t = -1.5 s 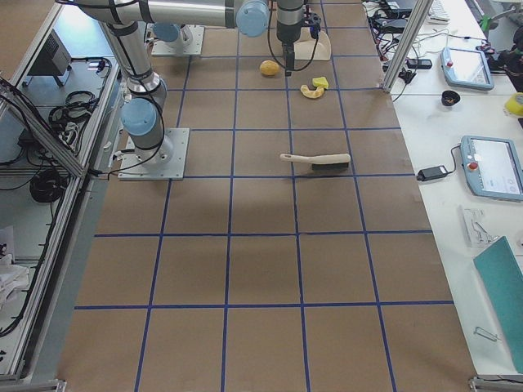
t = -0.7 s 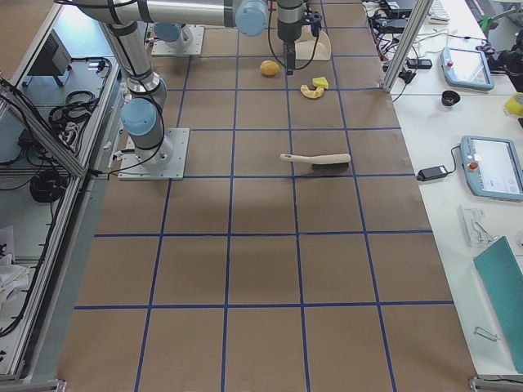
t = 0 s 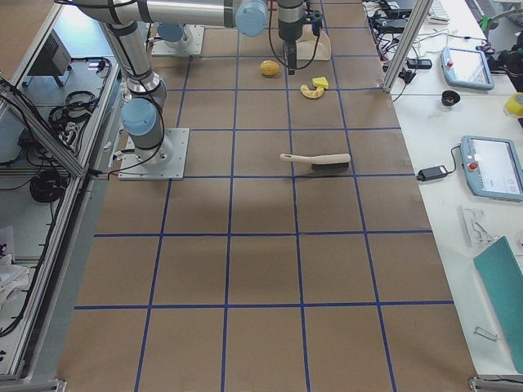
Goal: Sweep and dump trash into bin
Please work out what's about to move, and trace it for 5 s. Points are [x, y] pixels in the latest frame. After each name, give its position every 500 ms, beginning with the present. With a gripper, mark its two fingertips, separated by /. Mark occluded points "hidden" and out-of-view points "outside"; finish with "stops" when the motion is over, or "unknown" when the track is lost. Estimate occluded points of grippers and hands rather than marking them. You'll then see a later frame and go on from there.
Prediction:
robot's left gripper: outside outside outside/[319, 1] [307, 5]/[324, 6] [306, 12]/[321, 12] [307, 14]/[322, 14] [302, 20]/[317, 21] [299, 22]/[312, 23] [305, 22]/[310, 23] [310, 20]/[315, 20] [312, 24]/[318, 24]
robot's right gripper: [290, 58]/[292, 75] [290, 58]/[291, 75] [287, 60]/[289, 77] [287, 65]/[289, 82] [285, 91]/[289, 109] [296, 120]/[300, 138] [301, 136]/[305, 153] [297, 149]/[302, 166] [290, 153]/[293, 170] [290, 154]/[293, 170] [293, 156]/[295, 169]

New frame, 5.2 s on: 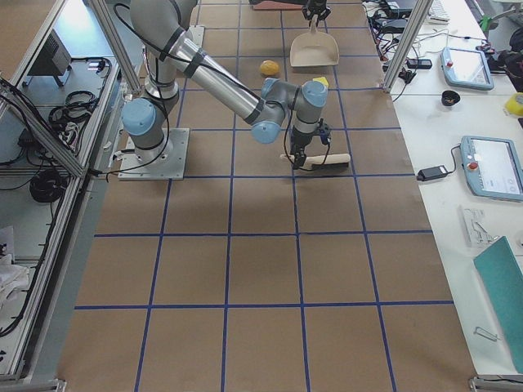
beige hand brush with black bristles: [318, 161] [318, 161] [318, 162] [318, 162] [318, 162] [318, 151] [317, 130] [317, 109] [316, 97] [315, 96] [313, 94]
beige dustpan: [314, 48] [319, 51] [323, 54] [318, 59] [316, 61] stops
robot's left gripper: [311, 26]/[317, 26] [310, 26]/[316, 27] [316, 29]/[322, 29] [314, 34]/[320, 35] stops
robot's right gripper: [293, 156]/[295, 169] [292, 159]/[293, 168] [292, 161]/[293, 166] [292, 161]/[293, 166] [293, 161]/[294, 166] [295, 159]/[296, 164] [299, 144]/[299, 149] [297, 104]/[297, 108] [295, 93]/[295, 98] [295, 91]/[294, 95] [290, 89]/[290, 93]

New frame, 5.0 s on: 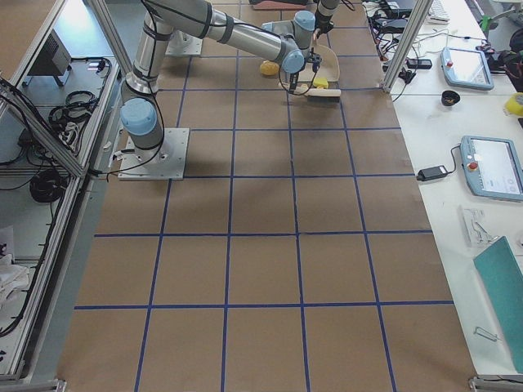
beige hand brush with black bristles: [313, 94] [309, 85] [306, 78] [303, 78] [300, 81] [297, 80] [294, 79] [288, 76] [281, 71] [274, 66] [270, 65]
beige dustpan: [315, 63] [316, 66] [316, 69] [315, 71] [315, 71] [313, 59] [311, 44] [303, 39] [291, 41] [280, 44] [276, 48]
yellow sponge piece: [320, 82] [322, 76] [323, 71] [323, 70] [323, 71] [320, 58] [317, 43] [309, 37] [297, 39] [285, 40] [281, 45]
curved croissant piece: [311, 90] [312, 80] [312, 72] [311, 71] [312, 72] [310, 61] [307, 46] [299, 40] [287, 42] [276, 44] [272, 49]
robot's left gripper: [312, 37]/[318, 38] [312, 40]/[318, 41] [313, 45]/[319, 46] [314, 48]/[320, 49] [314, 51]/[320, 51] [316, 43]/[322, 44] [310, 23]/[316, 24] [299, 12]/[304, 13] [283, 19]/[289, 19] [272, 19]/[278, 19] [268, 26]/[274, 26]
robot's right gripper: [290, 89]/[290, 93] [288, 81]/[287, 84] [285, 73]/[284, 77] [282, 74]/[282, 78] [278, 78]/[277, 81] [277, 84]/[277, 87] [274, 79]/[273, 83] [264, 70]/[264, 73] [256, 64]/[256, 67] [251, 60]/[250, 63] [248, 60]/[247, 63]

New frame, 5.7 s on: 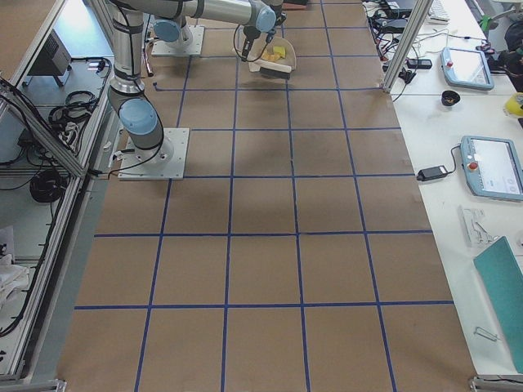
beige hand brush with black bristles: [265, 65] [264, 63] [263, 61] [262, 60] [266, 62] [279, 67] [292, 72] [301, 97] [310, 125] [318, 153] [318, 161]
beige dustpan: [273, 54] [274, 58] [275, 62] [275, 64] [278, 57] [285, 38] [292, 18] hidden hidden hidden hidden
round orange bread roll: [270, 64] [273, 60] [276, 56] [278, 54] [279, 55] hidden hidden hidden hidden hidden hidden
yellow sponge piece: [279, 51] [281, 55] [283, 58] [285, 60] [287, 54] [294, 35] [300, 17] hidden hidden hidden hidden
robot's left gripper: [268, 31]/[274, 31] [269, 33]/[275, 34] [272, 38]/[279, 38] [276, 44]/[282, 44] [278, 40]/[284, 40] [285, 19]/[291, 19] outside outside outside outside outside
robot's right gripper: [245, 59]/[244, 62] [246, 57]/[244, 60] [245, 51]/[244, 54] [241, 56]/[241, 58] [238, 54]/[237, 57] [245, 57]/[245, 60] [270, 69]/[270, 73] [291, 97]/[291, 102] [297, 130]/[297, 135] [297, 154]/[297, 159] [290, 160]/[290, 165]

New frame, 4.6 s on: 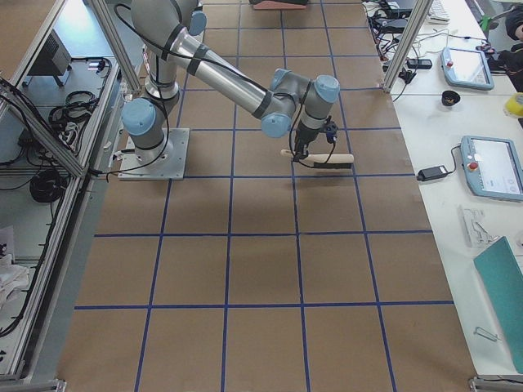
robot's right gripper: [295, 156]/[296, 161] [289, 160]/[290, 165] [289, 161]/[289, 166] [289, 162]/[289, 167] [289, 162]/[290, 167] [290, 161]/[291, 168] [291, 159]/[291, 169] [294, 154]/[295, 171] [296, 153]/[296, 170] [301, 146]/[302, 163] [303, 119]/[304, 137]

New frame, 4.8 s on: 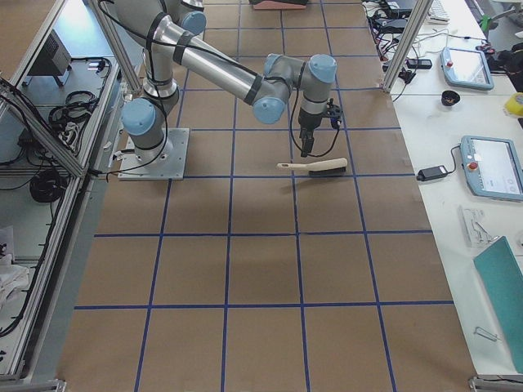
robot's right gripper: [303, 134]/[304, 152] [298, 101]/[298, 118] [289, 80]/[289, 97] [284, 71]/[285, 87] [283, 62]/[285, 80] [283, 62]/[285, 80] [284, 71]/[286, 87] [288, 73]/[289, 88] [292, 66]/[294, 82] [296, 58]/[298, 73] [293, 54]/[295, 70]

